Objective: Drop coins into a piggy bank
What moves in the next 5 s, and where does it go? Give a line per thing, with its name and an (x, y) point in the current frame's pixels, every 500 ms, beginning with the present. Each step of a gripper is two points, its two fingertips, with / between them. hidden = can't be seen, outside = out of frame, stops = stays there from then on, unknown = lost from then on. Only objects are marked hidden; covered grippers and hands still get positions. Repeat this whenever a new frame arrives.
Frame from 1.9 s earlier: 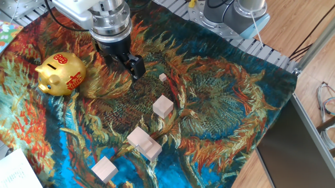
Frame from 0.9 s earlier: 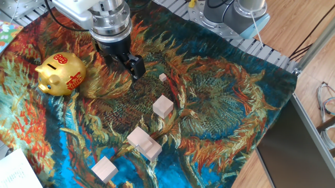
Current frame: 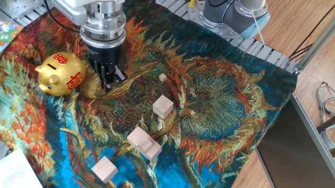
gripper: (108, 88)/(107, 88) (106, 87)/(106, 87) (100, 90)/(99, 89) (106, 91)/(106, 91) (105, 86)/(104, 86) (107, 87)/(105, 85) (119, 98)/(111, 93) (127, 97)/(113, 90) (125, 111)/(112, 105) (123, 120)/(111, 114) (121, 134)/(110, 127)

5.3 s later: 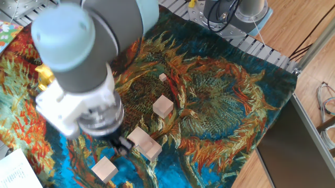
gripper: (122, 148)/(112, 141) (122, 158)/(112, 149) (123, 162)/(112, 153) (124, 160)/(114, 151) (123, 155)/(113, 146) (126, 160)/(117, 151) (129, 160)/(121, 151) (132, 156)/(124, 147) stops

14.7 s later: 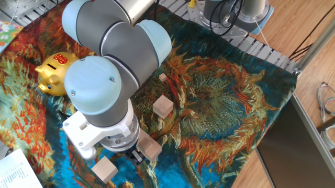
gripper: (134, 155)/(129, 149) (133, 154)/(128, 149) (133, 153)/(129, 148) (134, 153)/(130, 148) (134, 153)/(130, 147) (134, 153)/(130, 148) (135, 152)/(131, 147) (135, 151)/(132, 147) (132, 147)/(132, 147) (130, 143)/(130, 143) (132, 143)/(132, 142)

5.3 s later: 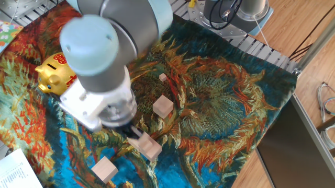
gripper: (128, 136)/(128, 135) (122, 128)/(122, 128) (107, 111)/(106, 110) (98, 102)/(98, 101) (84, 87)/(84, 87) (79, 81)/(78, 81) (77, 79)/(76, 79) (77, 77)/(77, 77) (75, 75)/(74, 75) (69, 72)/(69, 72) (71, 73)/(71, 73)

